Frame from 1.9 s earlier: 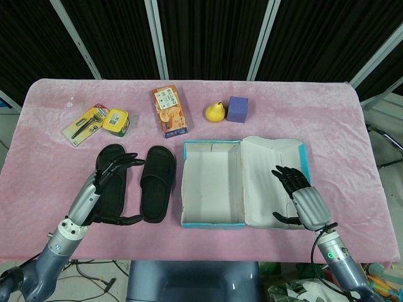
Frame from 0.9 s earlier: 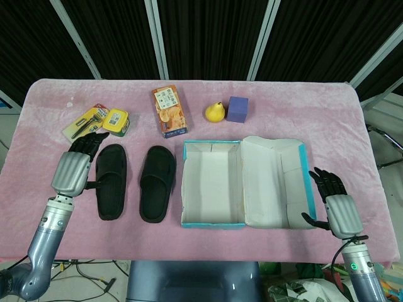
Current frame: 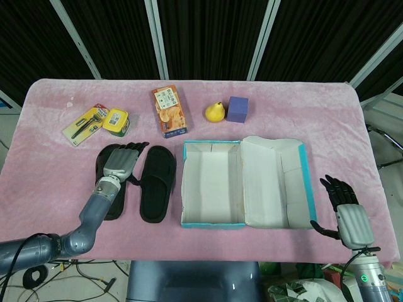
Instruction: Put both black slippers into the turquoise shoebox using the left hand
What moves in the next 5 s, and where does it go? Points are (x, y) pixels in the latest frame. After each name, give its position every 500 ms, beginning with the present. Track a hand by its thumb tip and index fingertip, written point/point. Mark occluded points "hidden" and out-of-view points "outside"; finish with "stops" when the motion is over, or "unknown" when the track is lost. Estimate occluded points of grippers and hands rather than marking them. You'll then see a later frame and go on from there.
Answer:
black slipper: (157, 184) (157, 184) (158, 186) (155, 182) (173, 173) (197, 167) (229, 172) (234, 181) (234, 184) (228, 189) (228, 187)
left robot hand: (140, 184)/(149, 143) (149, 181)/(164, 146) (153, 179)/(166, 155) (147, 172)/(156, 148) (165, 167)/(174, 136) (190, 165)/(199, 129) (220, 174)/(235, 139) (225, 182)/(241, 146) (225, 183)/(237, 148) (219, 187)/(234, 152) (214, 186)/(233, 147)

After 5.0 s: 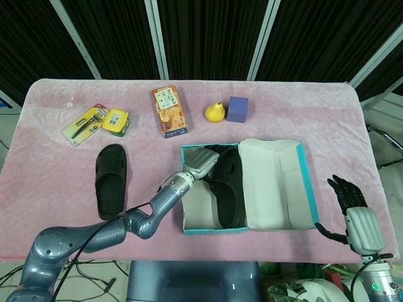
black slipper: (111, 181) (111, 181) (111, 181) (111, 181) (111, 181) (111, 181) (113, 183) (117, 186) (125, 174) (169, 162) (203, 166)
left robot hand: (214, 186)/(233, 147) (209, 185)/(229, 145) (200, 173)/(214, 134) (150, 169)/(158, 127) (113, 178)/(120, 138) (108, 180)/(115, 140) (111, 179)/(124, 143) (113, 178)/(121, 154) (117, 167)/(125, 140) (159, 162)/(170, 124) (195, 167)/(208, 130)
right robot hand: (315, 223)/(327, 179) (314, 223)/(326, 179) (315, 221)/(328, 178) (312, 219)/(324, 175) (310, 219)/(321, 175) (310, 220)/(322, 176) (310, 220)/(322, 176) (310, 220)/(322, 176) (309, 219)/(320, 176) (309, 220)/(320, 176) (313, 221)/(325, 177)

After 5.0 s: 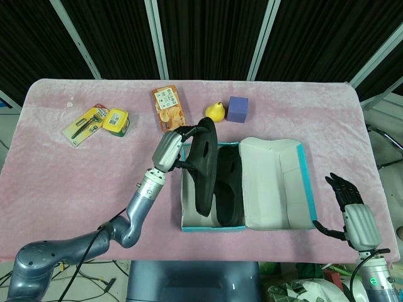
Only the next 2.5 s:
black slipper: (203, 166) (210, 177) (206, 182) (200, 188) stops
left robot hand: (195, 167)/(208, 130) (202, 178)/(217, 143) (199, 181)/(213, 147) (196, 185)/(207, 153) (194, 185)/(207, 147) (193, 185)/(208, 142)

